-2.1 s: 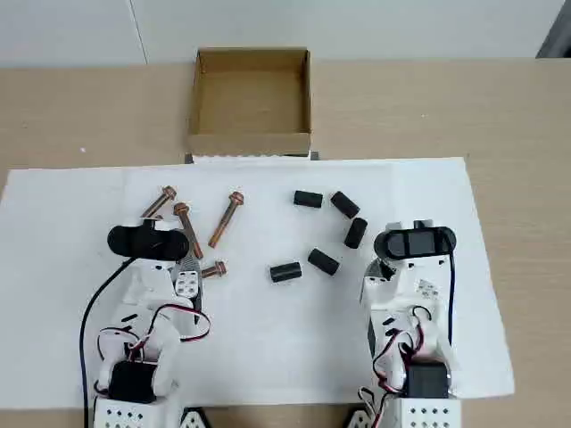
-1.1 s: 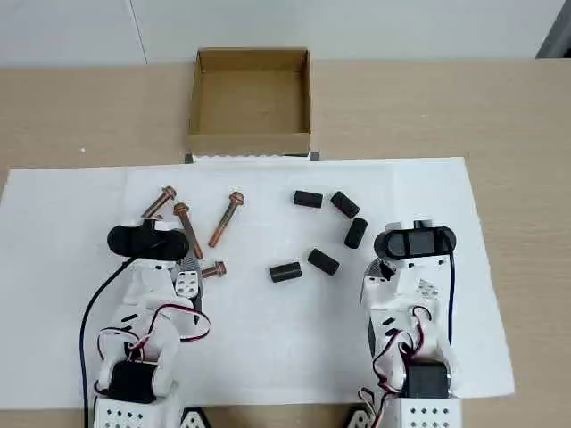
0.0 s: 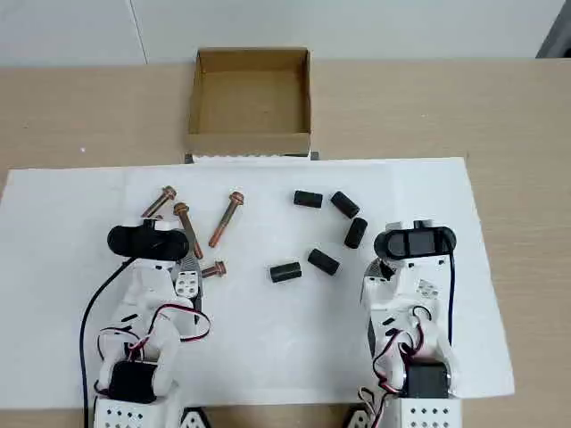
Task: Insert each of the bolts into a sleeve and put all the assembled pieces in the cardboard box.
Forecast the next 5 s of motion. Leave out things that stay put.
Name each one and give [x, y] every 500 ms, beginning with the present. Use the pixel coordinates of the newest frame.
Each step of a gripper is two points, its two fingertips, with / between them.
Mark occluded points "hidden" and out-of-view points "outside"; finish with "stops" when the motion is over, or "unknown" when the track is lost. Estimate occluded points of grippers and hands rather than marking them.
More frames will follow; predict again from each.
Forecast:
left gripper: [178, 243]/[185, 244] [188, 232]/[196, 234] [170, 236]/[178, 238] [140, 212]/[148, 213] [146, 211]/[156, 212] [148, 206]/[160, 207] [148, 204]/[161, 205] [149, 206]/[161, 207] [150, 209]/[163, 210] [164, 207]/[178, 210] [180, 205]/[196, 209]
right gripper: [380, 253]/[388, 251] [380, 253]/[388, 251] [380, 253]/[388, 251] [380, 253]/[388, 251] [379, 244]/[387, 242] [361, 213]/[371, 211] [336, 195]/[358, 185] [331, 204]/[358, 190] [333, 211]/[359, 197] [337, 212]/[359, 198] [342, 211]/[359, 198]

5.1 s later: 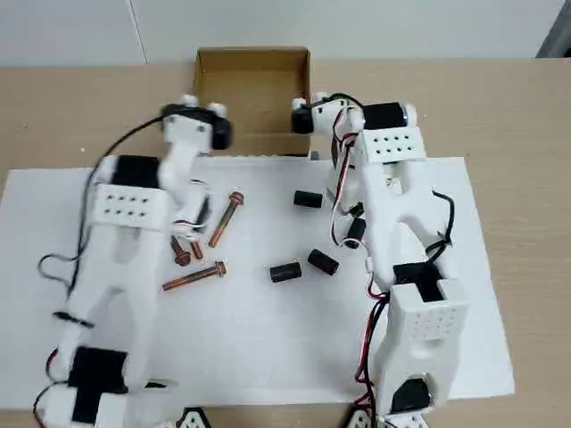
copper flange bolt: [227, 219] [227, 219] [227, 219] [227, 218] [227, 218] [224, 202] [221, 183] [200, 193] [197, 201] [227, 217] [244, 232]
black cylindrical sleeve: [351, 205] [353, 206] [354, 206] [354, 206] [354, 206] hidden hidden [382, 218] [334, 234] [296, 258] [284, 268]
left gripper: [183, 204]/[200, 209] [199, 197]/[220, 205] [213, 192]/[237, 202] [218, 199]/[237, 207] [223, 206]/[237, 212] [222, 189]/[235, 195] [220, 168]/[233, 173] [197, 172]/[212, 176] [187, 181]/[205, 181] [207, 203]/[229, 198] [220, 217]/[242, 212]
right gripper: [343, 211]/[359, 198] [345, 212]/[361, 198] [346, 212]/[362, 199] [346, 212]/[362, 199] [346, 212]/[362, 199] [354, 210]/[371, 200] [365, 208]/[383, 202] [371, 221]/[392, 219] [321, 237]/[345, 232] [285, 265]/[307, 252] [273, 276]/[295, 261]

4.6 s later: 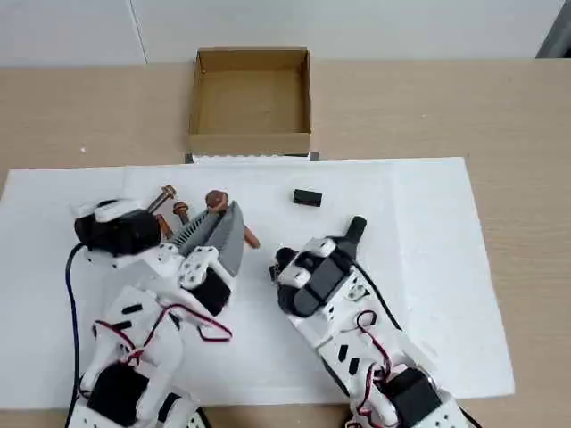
copper flange bolt: [235, 221] [246, 235] [257, 242] [271, 261] [275, 270] [289, 268] [317, 256] [339, 204] [314, 119] hidden hidden
black cylindrical sleeve: [290, 263] [283, 269] [281, 270] [279, 271] [278, 272] [291, 269] [317, 258] [339, 206] [314, 121] hidden hidden
left gripper: [212, 208]/[235, 202] [222, 219]/[244, 214] [235, 228]/[257, 223] [250, 246]/[272, 243] [251, 252]/[278, 257] [242, 243]/[263, 247] [209, 231]/[222, 232] [165, 230]/[174, 231] stops
right gripper: [279, 271]/[301, 257] [271, 277]/[294, 262] [269, 278]/[291, 263] [268, 280]/[289, 264] [267, 281]/[288, 266] [279, 276]/[301, 262] [304, 259]/[327, 250] [322, 203]/[348, 200] [301, 125]/[324, 119] [282, 99]/[300, 91] [276, 103]/[297, 92]

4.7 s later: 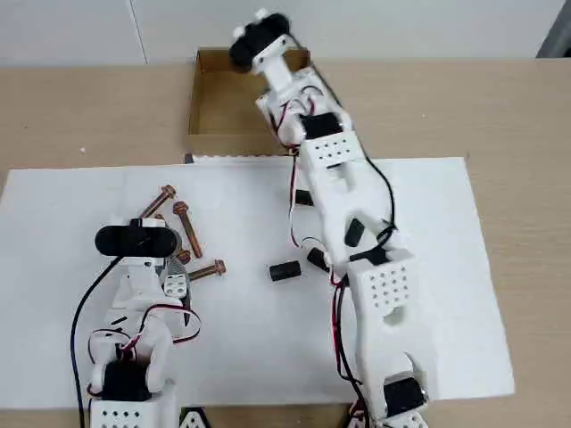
black cylindrical sleeve: [355, 233] [355, 233] [355, 233] hidden [355, 233] [355, 233] [355, 233] [355, 233] [361, 232] [371, 235] [382, 238]
left gripper: [165, 228]/[173, 229] [165, 228]/[173, 229] [165, 228]/[173, 229] [165, 228]/[173, 229] [165, 228]/[173, 229] [165, 228]/[173, 229] [165, 228]/[173, 229] [165, 228]/[173, 229] [165, 228]/[173, 229] [160, 231]/[169, 232] [155, 235]/[163, 235]
right gripper: [277, 102]/[294, 93] [276, 103]/[298, 92] [276, 105]/[302, 92] [290, 102]/[317, 92] [311, 136]/[340, 132] [325, 203]/[359, 207] [329, 223]/[365, 228] [330, 230]/[368, 235] [349, 229]/[371, 234] [360, 235]/[381, 238] [370, 242]/[393, 244]

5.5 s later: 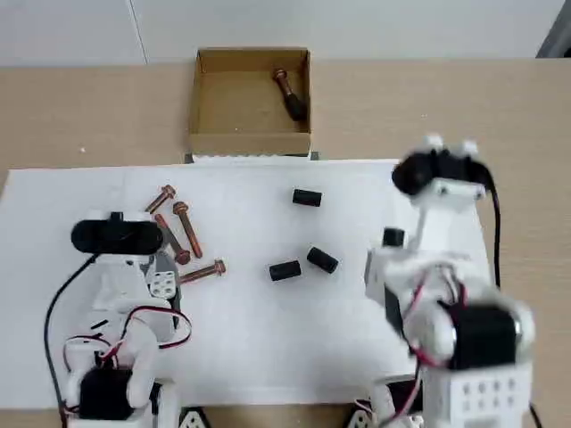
copper flange bolt: [194, 276] [194, 276] [194, 276] [194, 276] [194, 276] [194, 276] hidden hidden [232, 225] hidden hidden
black cylindrical sleeve: [393, 242] [394, 262] [402, 258] [402, 255] [400, 252] [400, 252] [401, 250] [402, 247] [399, 245] [386, 247] [351, 253]
left gripper: [149, 238]/[158, 239] [146, 230]/[155, 232] [175, 264]/[183, 271] [185, 265]/[194, 280] [195, 259]/[206, 282] [201, 262]/[209, 283] [204, 261]/[211, 279] [207, 261]/[213, 274] [229, 230]/[236, 242] [229, 217]/[241, 227] [218, 221]/[234, 225]
right gripper: [380, 249]/[404, 250] [380, 266]/[405, 269] [387, 261]/[412, 266] [387, 258]/[413, 263] [385, 256]/[410, 260] [385, 256]/[410, 260] [385, 254]/[411, 258] [386, 251]/[413, 255] [383, 249]/[410, 251] [371, 251]/[398, 249] [338, 259]/[363, 252]

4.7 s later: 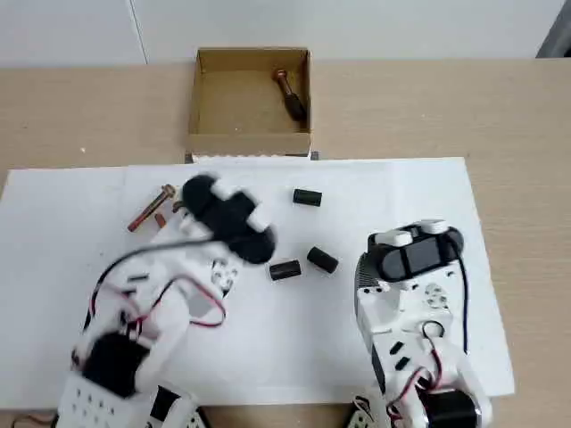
copper flange bolt: hidden hidden [236, 237] [240, 241] [244, 238] [261, 268] [286, 260] [311, 251] [335, 243] [309, 140] [262, 82]
black cylindrical sleeve: [379, 249] [332, 256] [285, 264] [269, 268] [268, 269] [267, 272] [289, 263] [312, 254] [335, 244] [309, 141] [262, 82]
left gripper: [220, 222]/[235, 230] [216, 220]/[234, 222] [212, 219]/[233, 213] [217, 222]/[237, 215] [221, 217]/[243, 210] [238, 253]/[259, 250] [215, 248]/[231, 246] [191, 243]/[204, 242] [168, 237]/[177, 238] [174, 251]/[182, 252] [177, 252]/[185, 254]
right gripper: [365, 253]/[391, 249] [320, 263]/[344, 254] [275, 274]/[297, 259] [260, 278]/[281, 263] [259, 279]/[279, 263] [257, 281]/[278, 266] [278, 267]/[301, 257] [299, 253]/[323, 248] [320, 239]/[345, 239] [293, 148]/[319, 140] [252, 91]/[273, 82]

